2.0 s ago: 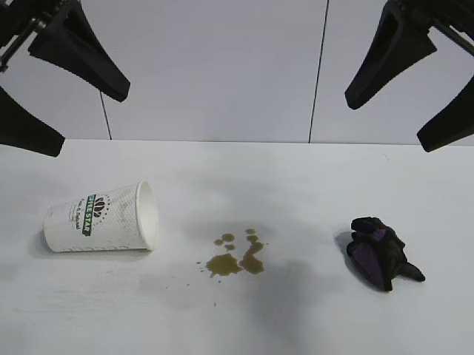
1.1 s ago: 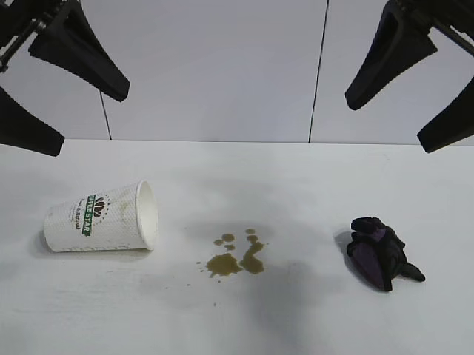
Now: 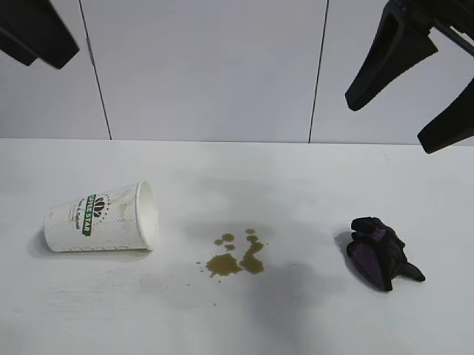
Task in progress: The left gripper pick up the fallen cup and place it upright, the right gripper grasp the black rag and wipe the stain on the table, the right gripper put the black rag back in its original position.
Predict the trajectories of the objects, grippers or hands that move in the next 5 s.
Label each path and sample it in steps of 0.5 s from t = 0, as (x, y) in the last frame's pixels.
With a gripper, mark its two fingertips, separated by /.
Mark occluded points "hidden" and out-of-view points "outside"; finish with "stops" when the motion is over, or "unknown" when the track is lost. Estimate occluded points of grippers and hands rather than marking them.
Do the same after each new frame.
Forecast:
white paper cup: (103, 220) (103, 220) (103, 220) (103, 220) (104, 217) (112, 202) (120, 186) (133, 123) (104, 145) (76, 166) (73, 183)
left gripper: (70, 59)/(33, 59) (56, 57)/(54, 111) (94, 162)/(77, 198) (119, 193)/(106, 228) (137, 200)/(129, 234) (144, 181)/(143, 210) (151, 162)/(156, 187) (154, 82)/(164, 100) (113, 98)/(125, 122) (74, 115)/(89, 144) (78, 135)/(90, 171)
right gripper: (350, 105)/(423, 146) (350, 104)/(422, 146) (349, 104)/(421, 147) (349, 104)/(421, 147) (349, 103)/(421, 147) (349, 103)/(421, 146) (349, 102)/(421, 145) (349, 102)/(421, 144) (348, 99)/(419, 141) (347, 97)/(418, 139) (346, 89)/(416, 131)

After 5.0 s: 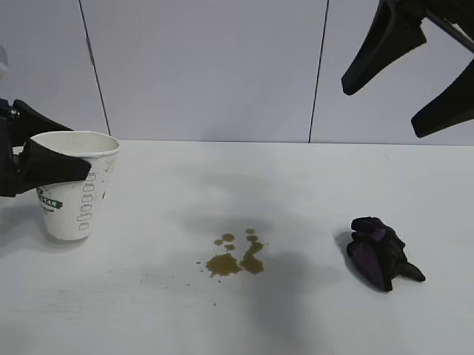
white paper cup: (73, 183) (95, 198) (98, 203) stops
left gripper: (78, 135)/(90, 171) (101, 147)/(107, 186) (101, 146)/(112, 194) (86, 156)/(97, 203) (27, 173)/(39, 210) outside outside outside outside outside outside
right gripper: (346, 89)/(416, 131) (345, 85)/(415, 127) (345, 84)/(414, 126) (345, 84)/(414, 125) (345, 81)/(413, 123) (345, 81)/(413, 122) (345, 81)/(413, 122) (345, 81)/(413, 122) (343, 79)/(411, 122) (344, 83)/(412, 126) (345, 84)/(414, 126)

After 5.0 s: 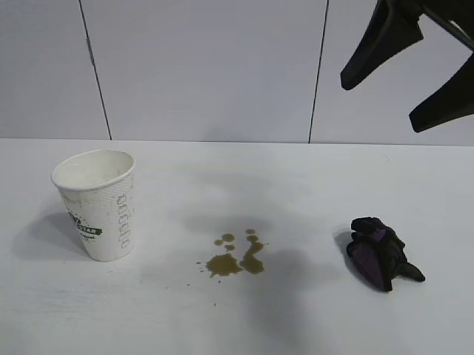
black rag: (382, 253) (382, 253) (382, 253) (380, 235) (377, 212) (294, 214) (252, 236) (215, 257) (219, 269) (230, 280) (274, 259)
right gripper: (345, 84)/(414, 126) (373, 173)/(441, 184) (355, 237)/(416, 241) (357, 230)/(399, 233) (362, 213)/(380, 214) (281, 214)/(296, 216) (238, 236)/(252, 238) (202, 257)/(215, 259) (206, 269)/(219, 270) (216, 279)/(230, 279) (261, 259)/(273, 259)

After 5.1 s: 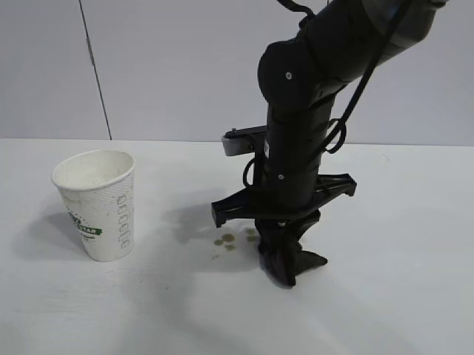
black rag: (287, 252) (224, 268) (207, 254) (271, 230) (282, 226) (273, 225) (269, 225) (275, 230) (279, 237) stops
right gripper: (273, 253)/(286, 252) (212, 266)/(225, 267) (195, 255)/(207, 256) (259, 231)/(272, 230) (270, 227)/(283, 226) (262, 226)/(274, 225) (258, 226)/(271, 224) (296, 197)/(329, 195) (344, 159)/(403, 155) outside outside

